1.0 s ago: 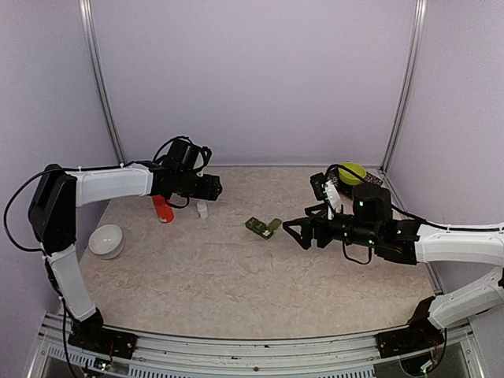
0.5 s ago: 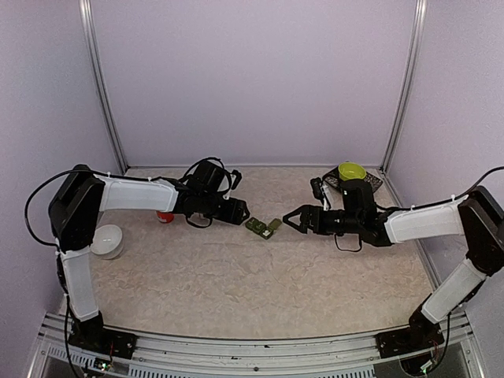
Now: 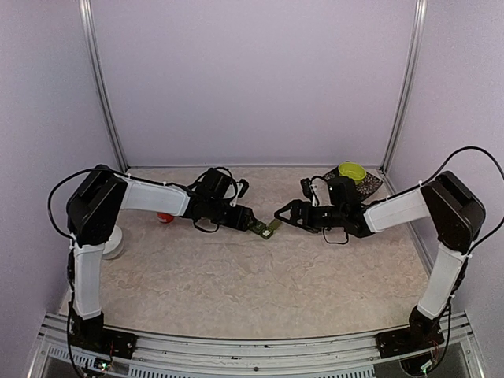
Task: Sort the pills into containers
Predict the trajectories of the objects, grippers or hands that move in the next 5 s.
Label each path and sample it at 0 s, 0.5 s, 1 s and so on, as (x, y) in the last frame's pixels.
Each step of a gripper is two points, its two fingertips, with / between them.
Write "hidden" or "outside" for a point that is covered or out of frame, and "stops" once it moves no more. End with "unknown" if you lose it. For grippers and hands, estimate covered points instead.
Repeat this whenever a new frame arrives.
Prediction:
robot's left gripper: (238, 219)/(255, 223) (239, 219)/(255, 221) (243, 220)/(256, 222) (245, 221)/(256, 223) stops
robot's right gripper: (276, 214)/(292, 221) (277, 216)/(293, 223) (275, 215)/(290, 223) (272, 215)/(287, 222) (270, 219)/(284, 226) (268, 215)/(279, 221) (265, 219)/(275, 223) (261, 221)/(269, 224) (253, 226)/(262, 228) (251, 229)/(261, 230) (251, 232)/(260, 232)

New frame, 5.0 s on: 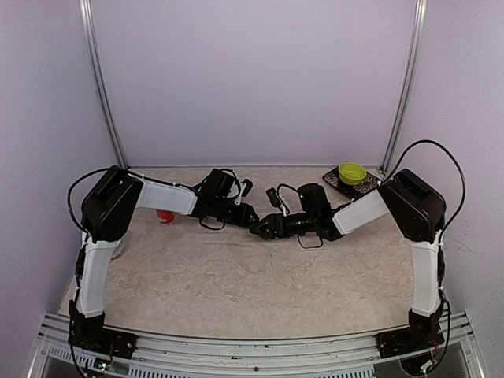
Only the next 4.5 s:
robot's left gripper: (248, 220)/(257, 221) (248, 220)/(257, 221) (244, 221)/(256, 223) (244, 223)/(255, 225) (241, 224)/(255, 226) (236, 221)/(253, 222) (233, 205)/(255, 207) (220, 195)/(244, 198) (191, 191)/(217, 192) (149, 189)/(177, 186)
robot's right gripper: (251, 232)/(260, 232) (249, 243)/(259, 243) (254, 237)/(267, 235) (258, 238)/(273, 235) (257, 235)/(272, 232) (257, 235)/(273, 231) (260, 228)/(277, 223) (276, 215)/(296, 208) (315, 202)/(340, 195) (344, 196)/(371, 191)

